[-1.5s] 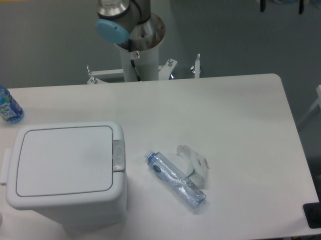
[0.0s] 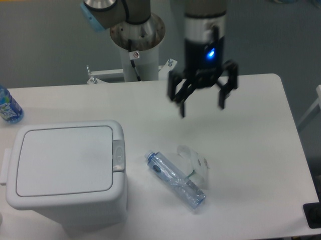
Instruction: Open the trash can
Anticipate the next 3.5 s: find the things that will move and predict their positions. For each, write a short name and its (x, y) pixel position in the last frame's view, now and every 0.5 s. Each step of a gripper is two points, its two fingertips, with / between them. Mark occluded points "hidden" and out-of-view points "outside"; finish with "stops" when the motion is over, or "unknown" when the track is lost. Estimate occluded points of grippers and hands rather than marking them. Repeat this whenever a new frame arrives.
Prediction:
white trash can lid: (65, 161) (65, 161) (65, 161) (65, 161) (64, 160) (63, 158) (36, 153) (15, 149)
gripper: (219, 109)/(183, 117) (179, 146)/(141, 152) (162, 149)/(124, 154) (158, 150)/(120, 154) (158, 151)/(120, 156) (159, 152)/(121, 156) (194, 140)/(154, 148) (266, 106)/(228, 118)

